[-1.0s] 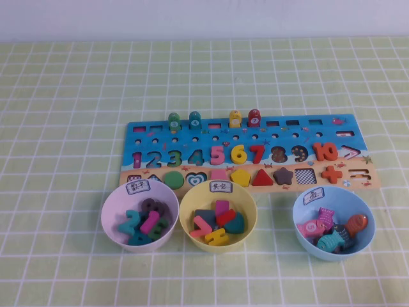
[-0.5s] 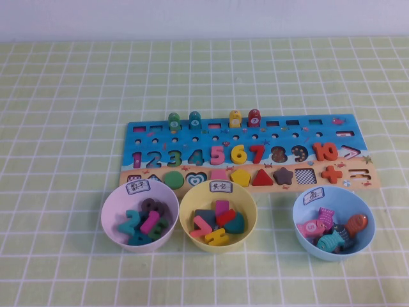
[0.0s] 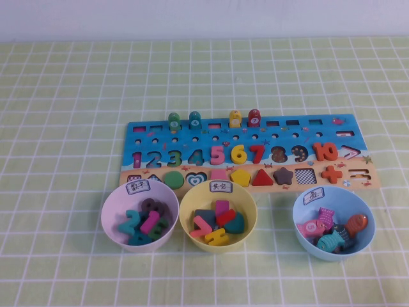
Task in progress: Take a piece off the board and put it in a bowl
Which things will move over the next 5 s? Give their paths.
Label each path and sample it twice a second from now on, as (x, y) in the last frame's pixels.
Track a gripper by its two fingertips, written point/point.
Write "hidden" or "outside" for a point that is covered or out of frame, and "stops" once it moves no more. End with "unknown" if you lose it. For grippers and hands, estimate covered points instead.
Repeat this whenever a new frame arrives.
green wooden fish piece: (174, 122) (174, 122) (174, 122) (174, 122) (174, 122) (174, 122) (174, 122) (174, 122) (174, 122) (173, 121) (171, 111)
robot's left gripper: outside outside outside (24, 145)/(24, 145) (125, 81)/(125, 81) (167, 99)/(167, 99) (157, 97)/(180, 106) (159, 106)/(182, 115) (160, 111)/(181, 120) (165, 114)/(175, 118) (165, 108)/(175, 112)

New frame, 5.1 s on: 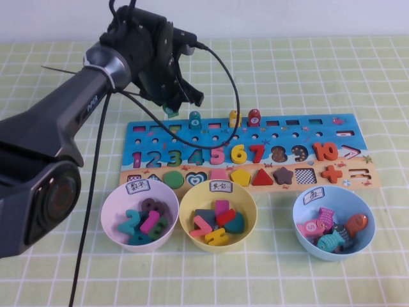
green wooden fish piece: (171, 108) (184, 105) (253, 146) (318, 209) (319, 231) (301, 227) stops
robot's left gripper: (164, 102)/(175, 106) (166, 85)/(177, 90) (243, 153)/(253, 163) (334, 188)/(342, 200) (320, 207)/(334, 231) (312, 137)/(312, 139) (207, 105)/(207, 105) (148, 187)/(148, 187) (139, 174)/(139, 174) (82, 192)/(83, 192) outside

